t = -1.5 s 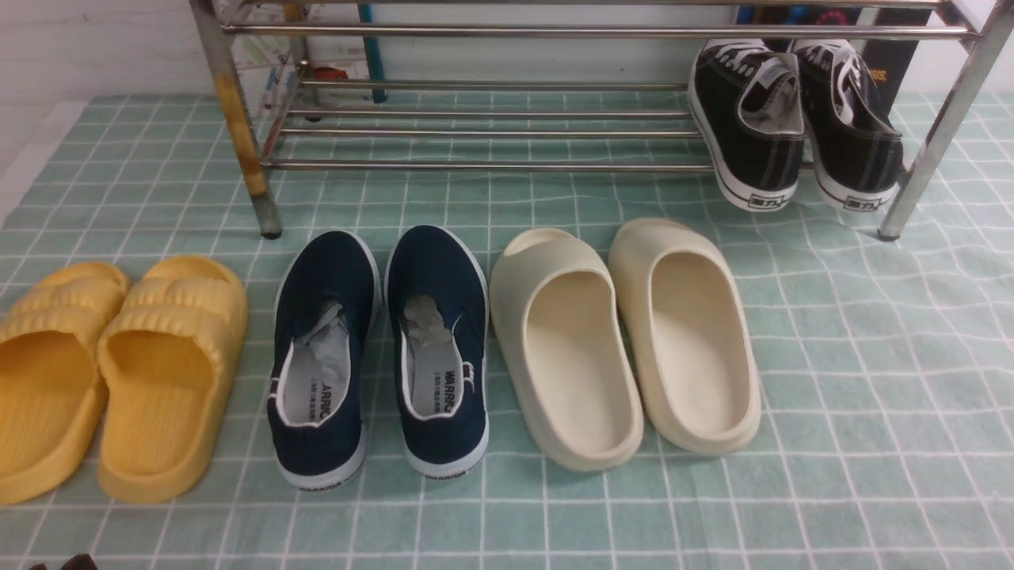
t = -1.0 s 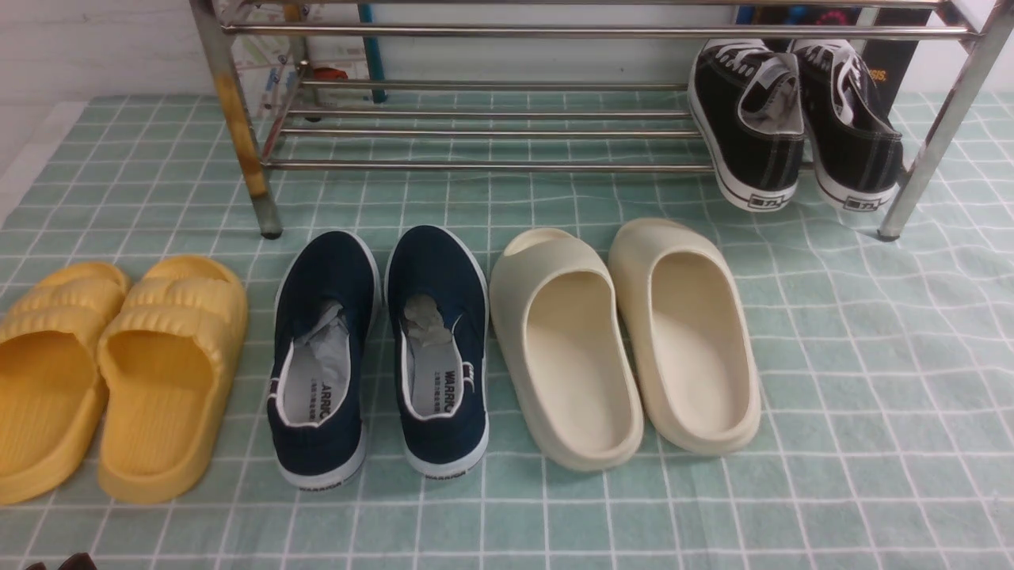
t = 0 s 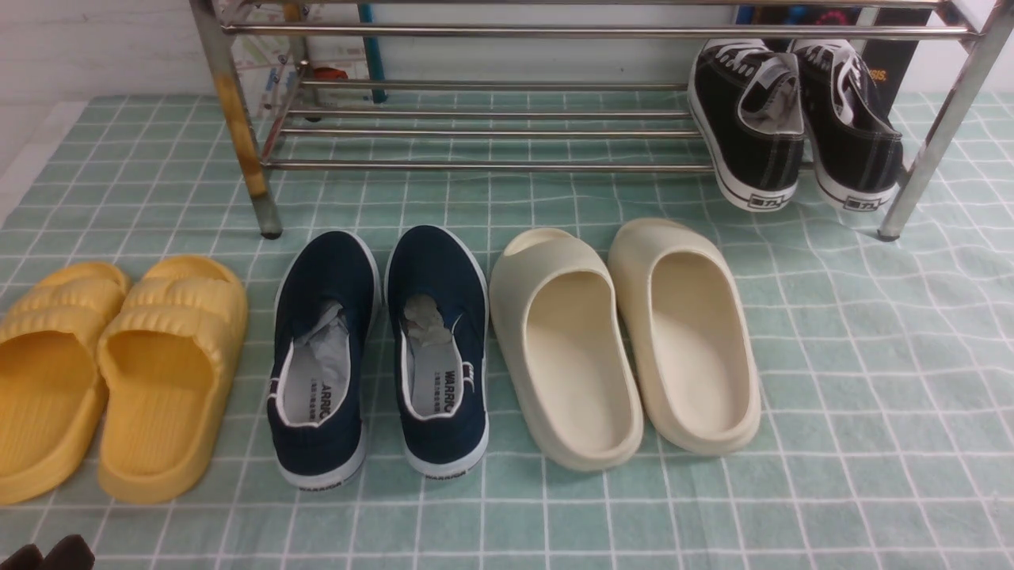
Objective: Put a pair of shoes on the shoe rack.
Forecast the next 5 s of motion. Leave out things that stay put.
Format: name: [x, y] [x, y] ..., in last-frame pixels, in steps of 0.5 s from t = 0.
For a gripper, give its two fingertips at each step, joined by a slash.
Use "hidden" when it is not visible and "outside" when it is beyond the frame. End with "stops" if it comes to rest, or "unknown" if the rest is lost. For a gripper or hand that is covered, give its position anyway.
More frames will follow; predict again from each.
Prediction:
navy canvas shoe: [323, 358] [323, 358] [323, 358] [323, 358] [323, 358] [323, 358] [326, 323] [330, 280] [344, 225] [402, 122] [395, 114]
robot's left gripper: [39, 568]/[80, 561] outside outside [126, 324]/[126, 324] [298, 402]/[298, 402] [282, 383]/[338, 370] [283, 364]/[284, 364] [280, 400]/[300, 396] [308, 226]/[312, 225] [376, 142]/[379, 141] [366, 110]/[386, 105]

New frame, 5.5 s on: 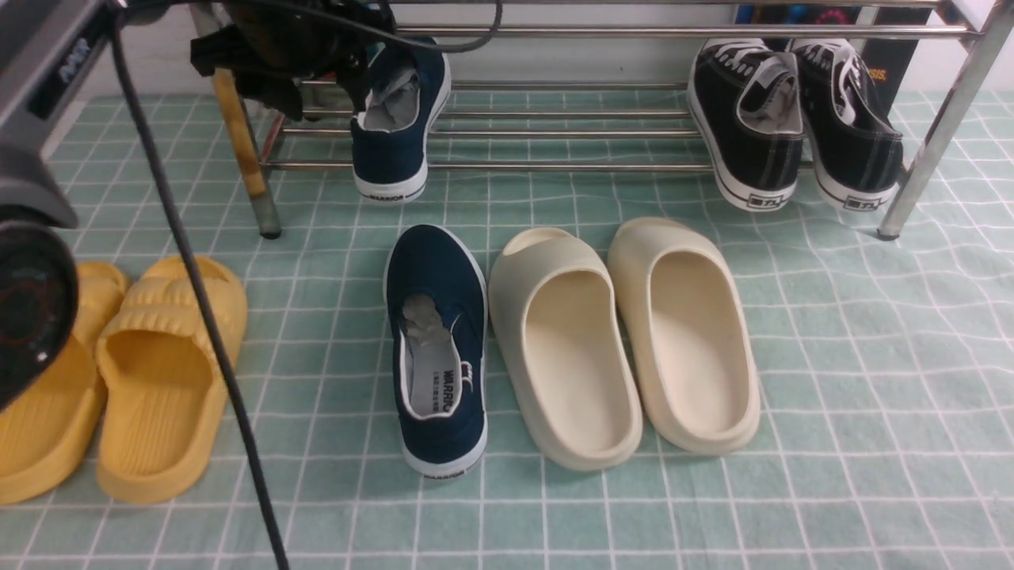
navy canvas shoe: [437, 350] [437, 350] [436, 326] [465, 240] [502, 145] [484, 106] [488, 119] stops
robot's left gripper: [319, 108]/[375, 98] [372, 372]/[429, 363] [400, 363]/[400, 362] [438, 234]/[438, 234] [486, 159]/[486, 159] [471, 124]/[472, 124] [460, 114]/[500, 104] [430, 35]/[448, 31] [169, 104]/[169, 104] outside/[0, 463] [110, 549]/[110, 549]

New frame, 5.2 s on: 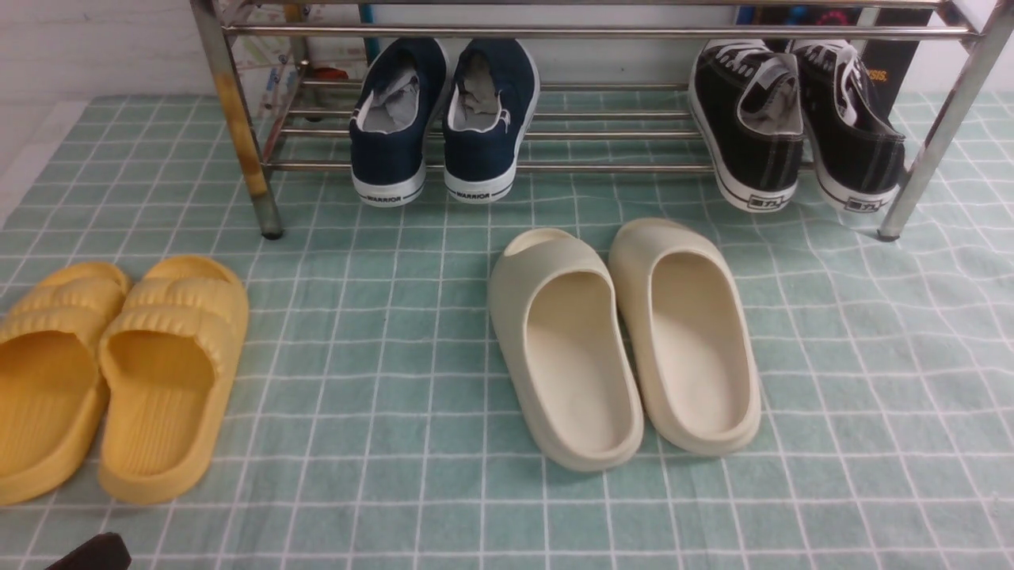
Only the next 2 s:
robot's left gripper: [113, 554]/[113, 554] outside stops

